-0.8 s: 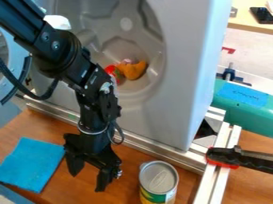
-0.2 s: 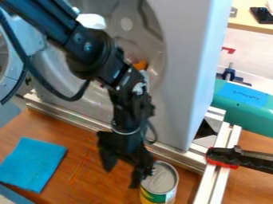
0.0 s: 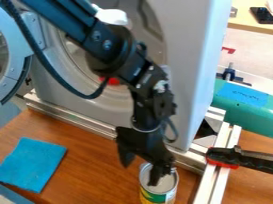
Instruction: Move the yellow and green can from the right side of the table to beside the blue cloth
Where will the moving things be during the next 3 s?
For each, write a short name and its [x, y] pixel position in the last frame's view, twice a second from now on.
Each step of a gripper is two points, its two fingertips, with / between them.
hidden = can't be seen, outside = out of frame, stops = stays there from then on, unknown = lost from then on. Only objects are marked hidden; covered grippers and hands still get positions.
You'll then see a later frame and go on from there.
yellow and green can: [158, 184] [158, 184] [151, 181] [134, 172] [116, 164] [92, 154] [87, 150]
black robot gripper: [125, 167]/[151, 185] [147, 173]/[172, 194] [149, 175]/[174, 197] [124, 171]/[147, 191] [98, 167]/[121, 185] [67, 152]/[92, 167] [57, 155]/[84, 170]

